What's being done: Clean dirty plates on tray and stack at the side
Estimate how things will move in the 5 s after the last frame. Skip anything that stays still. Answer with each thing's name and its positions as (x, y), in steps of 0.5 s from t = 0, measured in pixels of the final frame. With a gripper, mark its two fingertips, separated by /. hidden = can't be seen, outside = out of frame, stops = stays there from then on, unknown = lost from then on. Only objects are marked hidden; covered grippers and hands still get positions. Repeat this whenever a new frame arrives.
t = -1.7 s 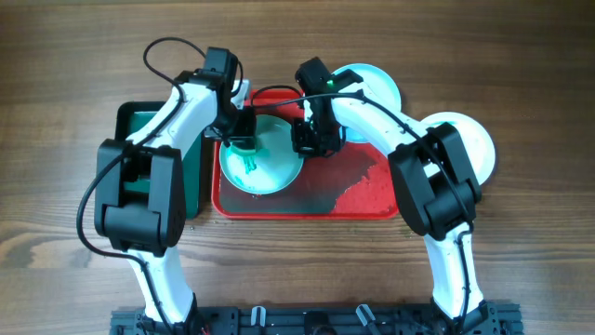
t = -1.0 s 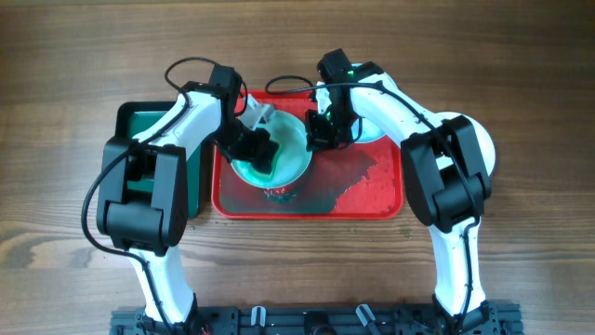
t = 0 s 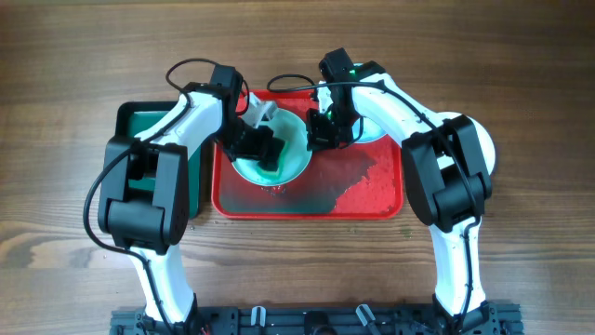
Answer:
light blue plate: (271, 147) (269, 146) (269, 148) (268, 149) (269, 156) (270, 148) (278, 156) (314, 147) (311, 128) (326, 133) (452, 149)
green sponge: (271, 157) (258, 143) (270, 154) (257, 143) (263, 162) (255, 144) (229, 134) stops
robot's left gripper: (275, 158)/(275, 158) (263, 129)/(263, 129) (271, 165)/(271, 165) (270, 131)/(270, 131) (253, 159)/(253, 159) (269, 129)/(269, 129) (227, 125)/(227, 124) (228, 122)/(228, 122) stops
robot's right gripper: (309, 149)/(310, 149) (309, 149)/(309, 149) (309, 150)/(309, 150) (308, 150)/(308, 150) (308, 150)/(308, 150) (310, 148)/(310, 148) (319, 154)/(320, 154) (350, 133)/(350, 133) (334, 124)/(335, 124) (370, 119)/(370, 119) (493, 167)/(493, 168)

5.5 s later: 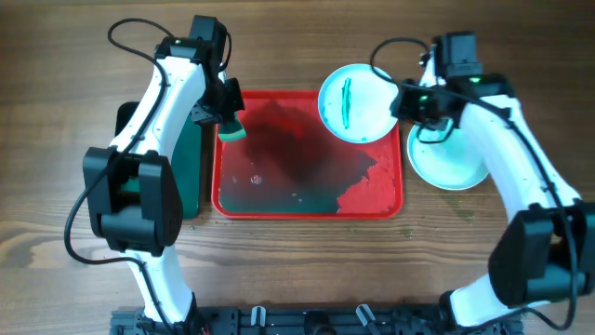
light blue plate: (359, 103) (342, 119) (326, 136) (308, 137) (300, 143) (293, 148) (288, 151) (289, 147) (288, 143) (287, 151) (285, 143)
green sponge: (232, 128) (232, 129) (232, 129) (236, 131) (248, 136) (260, 141) (285, 158) (274, 156) (278, 139) (273, 155) (259, 129)
robot's left gripper: (229, 118)/(229, 118) (228, 119)/(229, 119) (229, 119)/(229, 118) (232, 118)/(233, 118) (254, 116)/(254, 116) (268, 114)/(269, 114) (282, 168)/(282, 168) (266, 132)/(266, 132) (298, 126)/(298, 126) (295, 170)/(295, 170) (251, 134)/(251, 134)
robot's right gripper: (394, 107)/(411, 113) (370, 154)/(379, 156) (338, 124)/(361, 116) (346, 159)/(351, 160) (343, 136)/(352, 137) (330, 148)/(330, 148) (328, 149)/(328, 149) stops

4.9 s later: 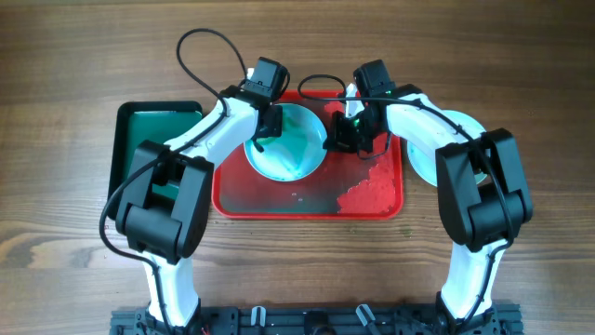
light blue plate: (285, 142) (284, 145) (299, 141) (331, 126) (369, 105) (369, 106) (358, 119) (347, 132) (346, 134) (352, 129) (340, 152)
green sponge: (269, 133) (221, 112) stops
robot's left gripper: (260, 124)/(261, 124) (220, 100)/(220, 100) stops
robot's right gripper: (326, 147)/(326, 147) (319, 142)/(332, 146) (321, 142)/(322, 142) (393, 103)/(393, 103) (389, 90)/(389, 90) (359, 109)/(360, 109) (357, 151)/(358, 151) (348, 152)/(348, 152) (398, 100)/(398, 100) (399, 88)/(399, 88) (362, 128)/(362, 128)

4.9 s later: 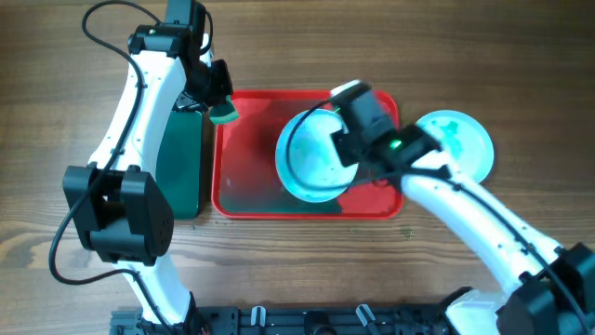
light blue plate: (317, 155) (430, 140) (450, 146) stops
green sponge: (223, 112) (223, 112) (192, 129) (170, 162) (165, 165) stops
robot's left gripper: (221, 100)/(221, 100) (221, 99)/(221, 99) (209, 111)/(209, 111) (158, 163)/(170, 158) (140, 136)/(183, 114) (140, 136)/(184, 114) (140, 137)/(184, 114) (140, 137)/(184, 114) (120, 118)/(170, 97) (148, 162)/(196, 160) (154, 178)/(202, 176)
robot's right gripper: (352, 132)/(352, 132) (490, 137)/(490, 138) (447, 127)/(477, 144) (384, 129)/(425, 136) (404, 122)/(452, 125) (436, 115)/(492, 117) (413, 172)/(460, 162) (412, 174)/(459, 167) stops

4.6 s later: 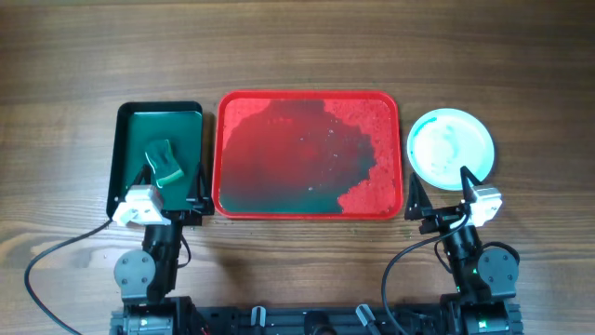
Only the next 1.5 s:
robot's left gripper: (149, 166)/(197, 164) (154, 178)/(202, 176) stops

